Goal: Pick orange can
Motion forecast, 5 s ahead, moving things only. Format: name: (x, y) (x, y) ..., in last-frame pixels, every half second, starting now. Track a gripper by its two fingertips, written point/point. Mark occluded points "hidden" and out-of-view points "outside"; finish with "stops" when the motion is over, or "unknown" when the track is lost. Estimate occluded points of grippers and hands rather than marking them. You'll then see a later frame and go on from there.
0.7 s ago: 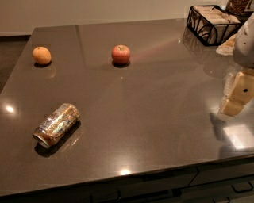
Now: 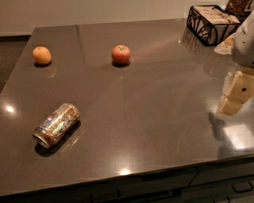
orange can: (57, 125) (57, 125) (57, 125) (57, 125) (57, 125) (57, 125) (57, 125) (57, 126) (58, 129) (57, 128) (62, 113)
robot gripper: (221, 117)/(216, 51) (193, 108)/(182, 45) (164, 99)/(147, 40) (141, 106)/(111, 49) (120, 117)/(78, 65) (105, 125)/(56, 83) (98, 129)/(48, 93) (92, 131)/(47, 101) (81, 133)/(52, 110) (74, 132)/(55, 114) (81, 117)/(61, 100)

